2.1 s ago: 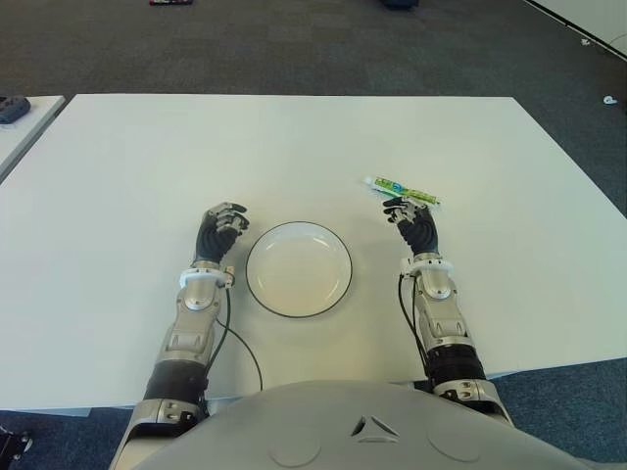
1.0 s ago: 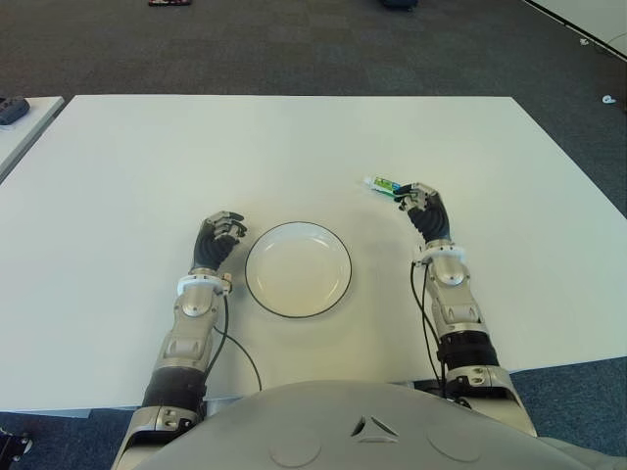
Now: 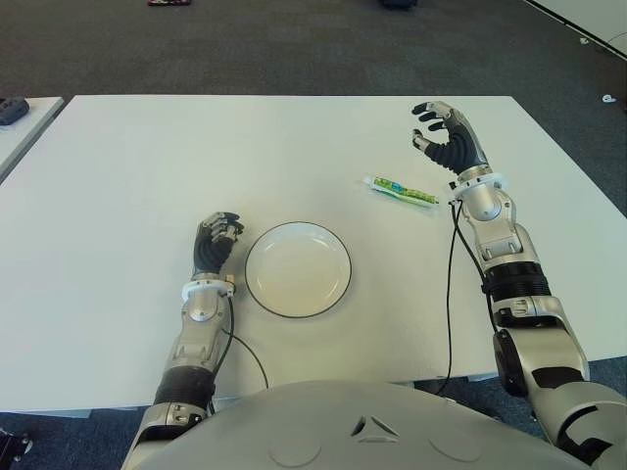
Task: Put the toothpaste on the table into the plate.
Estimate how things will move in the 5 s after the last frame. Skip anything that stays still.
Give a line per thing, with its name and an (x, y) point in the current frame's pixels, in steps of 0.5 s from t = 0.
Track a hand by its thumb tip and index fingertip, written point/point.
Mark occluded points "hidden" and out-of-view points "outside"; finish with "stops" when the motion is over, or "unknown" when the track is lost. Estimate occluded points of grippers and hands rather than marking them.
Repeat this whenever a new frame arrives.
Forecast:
left robot hand: (232, 227)/(239, 216) (232, 227)/(239, 216) (232, 226)/(239, 215) (232, 226)/(239, 215) (231, 227)/(238, 216) (230, 229)/(236, 217) (227, 231)/(234, 219) (223, 235)/(230, 224) (218, 239)/(226, 228) (214, 241)/(221, 229) (211, 241)/(218, 229)
right robot hand: (415, 131)/(412, 112) (396, 143)/(406, 108) (388, 160)/(390, 128) (391, 175)/(391, 153) (393, 189)/(393, 170) (394, 200)/(394, 180) (395, 209)/(395, 189) (396, 210)/(395, 188) (401, 209)/(397, 187) (405, 205)/(399, 186) (403, 202)/(397, 185)

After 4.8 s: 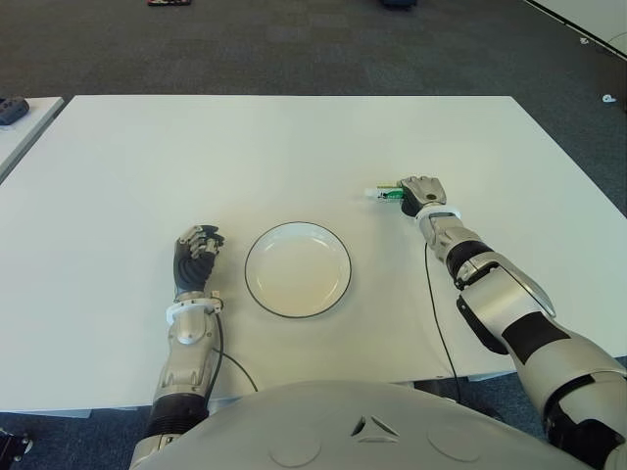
green toothpaste tube: (404, 194) (402, 194) (401, 193) (391, 186) (358, 179) (322, 181) (308, 210) (295, 238) (292, 251) (292, 261) (292, 262)
right robot hand: (404, 203)/(398, 185) (402, 201)/(396, 185) (400, 200)/(395, 184) (387, 194)/(385, 179) (356, 188)/(352, 173) (324, 190)/(317, 176) (313, 214)/(303, 203) (303, 239)/(290, 231) (301, 256)/(283, 238) (302, 272)/(277, 240) (300, 273)/(276, 233)

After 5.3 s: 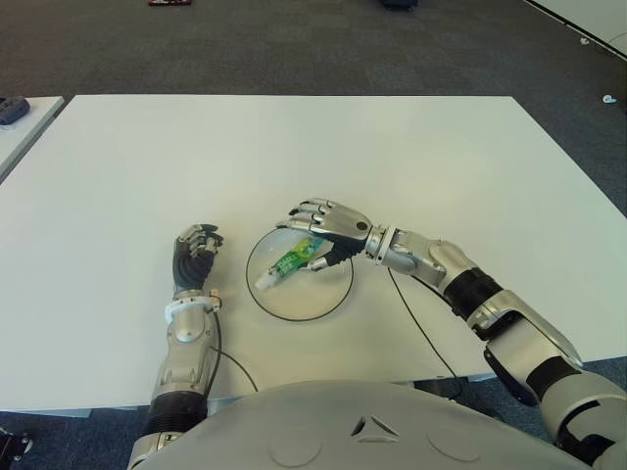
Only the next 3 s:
left robot hand: (211, 240)/(218, 228) (214, 238)/(221, 226) (219, 234)/(227, 223) (224, 232)/(232, 221) stops
right robot hand: (299, 268)/(276, 225) (300, 239)/(282, 190) (321, 210)/(315, 164) (352, 194)/(357, 158) (378, 202)/(380, 179) (389, 214)/(383, 201) (387, 221)/(380, 210)

